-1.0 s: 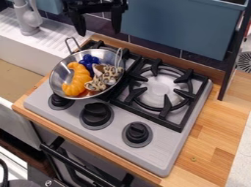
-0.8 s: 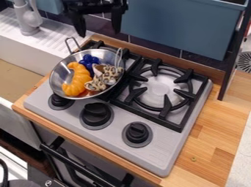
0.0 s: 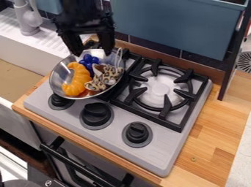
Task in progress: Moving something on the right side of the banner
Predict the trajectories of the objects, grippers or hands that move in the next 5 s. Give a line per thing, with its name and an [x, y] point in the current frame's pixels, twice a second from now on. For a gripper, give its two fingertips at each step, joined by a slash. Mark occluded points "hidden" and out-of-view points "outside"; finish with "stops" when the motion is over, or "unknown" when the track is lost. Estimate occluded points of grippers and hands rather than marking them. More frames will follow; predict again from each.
leopard-print plush toy: [104, 77] [104, 77] [104, 77] [104, 78] [103, 79] [99, 71] [102, 54] [107, 36] [145, 56] [145, 81] [145, 106]
black robot gripper: [78, 56]/[108, 55] [79, 64]/[108, 65] [86, 71]/[115, 74] [91, 77]/[118, 79] [96, 77]/[112, 78] [95, 70]/[105, 70] [99, 53]/[109, 53] [105, 36]/[115, 34] [146, 55]/[158, 54] [145, 81]/[159, 81] [144, 107]/[160, 108]

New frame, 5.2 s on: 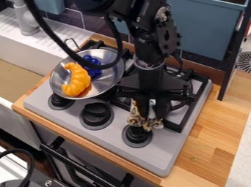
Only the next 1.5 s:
leopard-print plush toy: [145, 116] [144, 110] stops
black robot gripper: [144, 118]/[160, 119] [129, 103]/[164, 109] [117, 74]/[155, 75] [111, 52]/[147, 50]

